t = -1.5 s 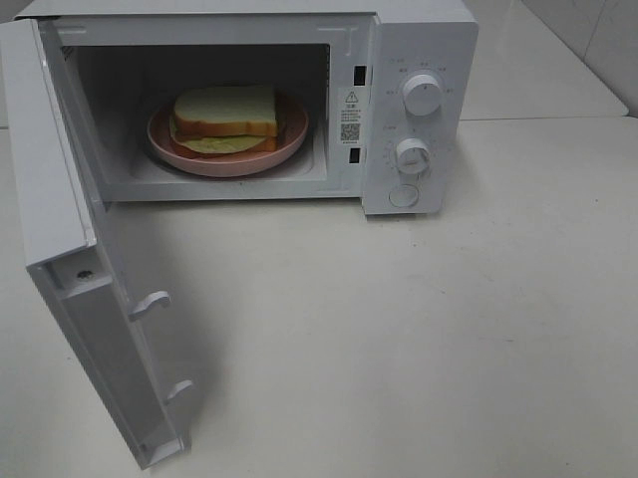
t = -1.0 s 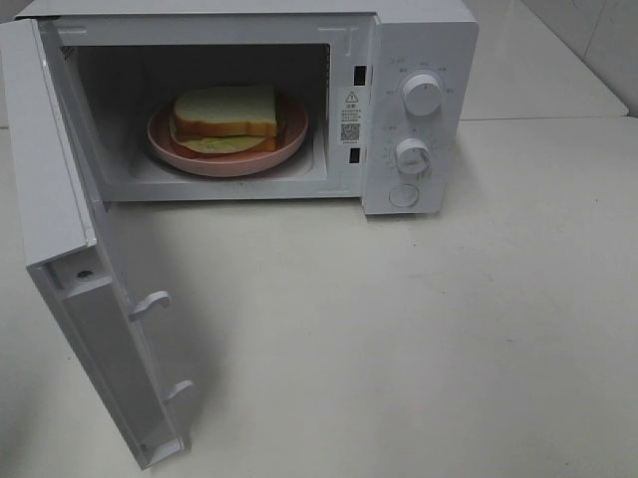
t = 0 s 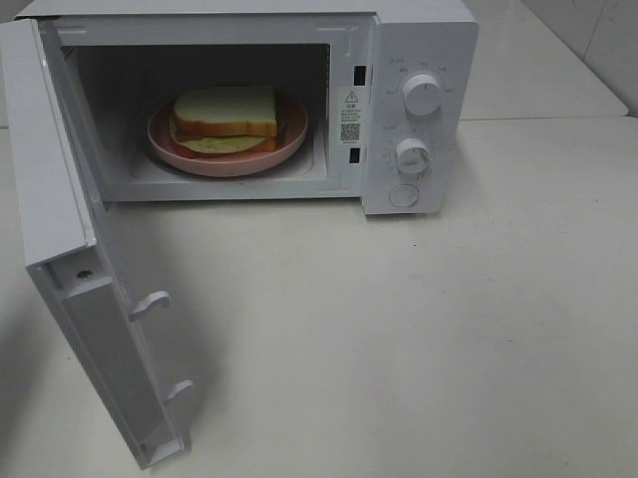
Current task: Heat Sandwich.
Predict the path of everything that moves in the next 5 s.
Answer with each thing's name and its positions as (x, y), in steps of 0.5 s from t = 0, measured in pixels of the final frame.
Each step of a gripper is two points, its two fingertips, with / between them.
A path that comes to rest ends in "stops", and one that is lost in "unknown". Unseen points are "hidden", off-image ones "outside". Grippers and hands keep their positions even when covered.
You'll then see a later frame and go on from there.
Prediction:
white microwave door: (80, 225) (80, 225) (103, 212) (141, 189) (180, 167) (194, 148) (203, 130) (204, 125) (204, 120) stops
left gripper: outside outside outside outside (100, 116)/(105, 126) (142, 108)/(147, 117) (195, 98)/(201, 106) (242, 84)/(249, 92) (287, 77)/(294, 85) (318, 64)/(325, 72) (333, 59)/(340, 67)

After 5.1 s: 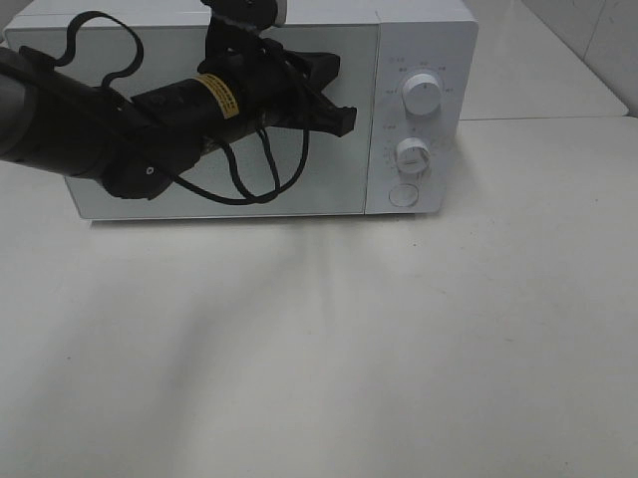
left gripper: (333, 59)/(340, 67) (298, 64)/(305, 72) (270, 103)/(278, 110) (245, 169)/(254, 178) (177, 254)/(186, 263) (67, 281)/(74, 289) outside outside outside outside outside

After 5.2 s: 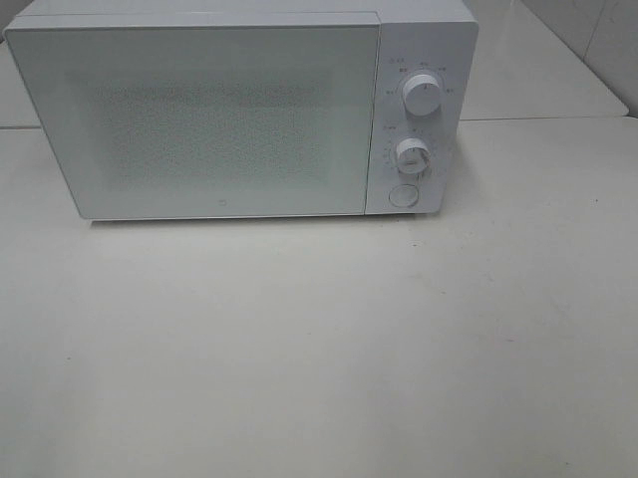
right gripper: outside outside outside outside outside outside (582, 125)/(596, 112) (553, 133)/(581, 123) (502, 146)/(538, 143) (458, 156)/(499, 156) (421, 161)/(467, 162)

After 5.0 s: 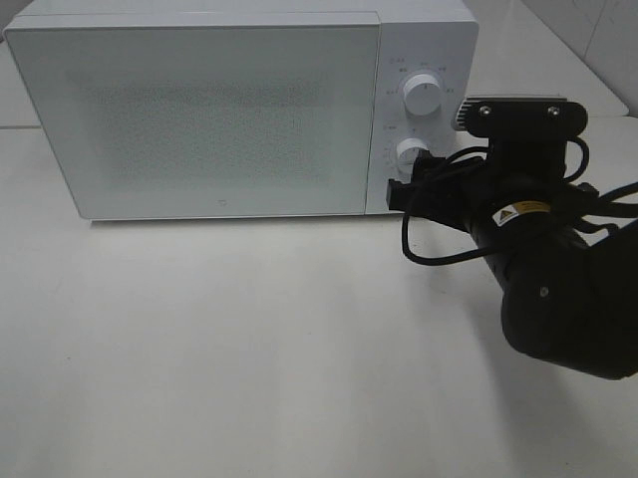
right gripper: (421, 161)/(467, 162) (391, 157)/(441, 158) (381, 153)/(436, 154) (375, 155)/(435, 156) (391, 156)/(430, 156) (396, 156)/(428, 157) (400, 151)/(423, 162) (406, 145)/(417, 168) (414, 142)/(409, 171) (421, 142)/(404, 170) (418, 139)/(401, 174)

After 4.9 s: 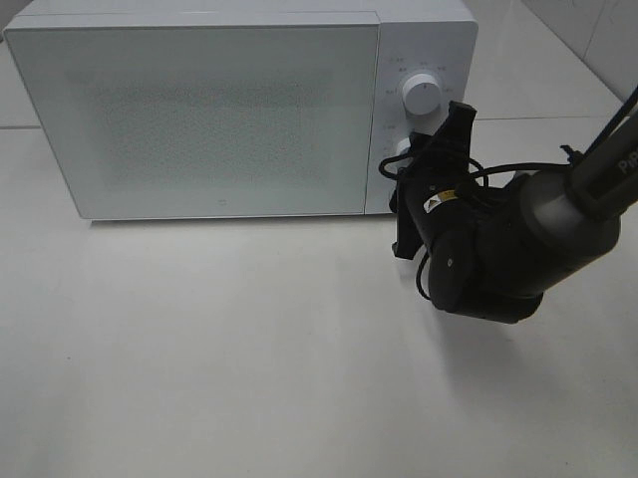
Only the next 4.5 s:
right gripper: (422, 142)/(404, 170) (401, 127)/(389, 187) (385, 123)/(382, 197) (373, 143)/(386, 194) (349, 182)/(362, 204) (390, 262)/(392, 284) (435, 327)/(445, 348) (564, 340)/(578, 370) outside outside

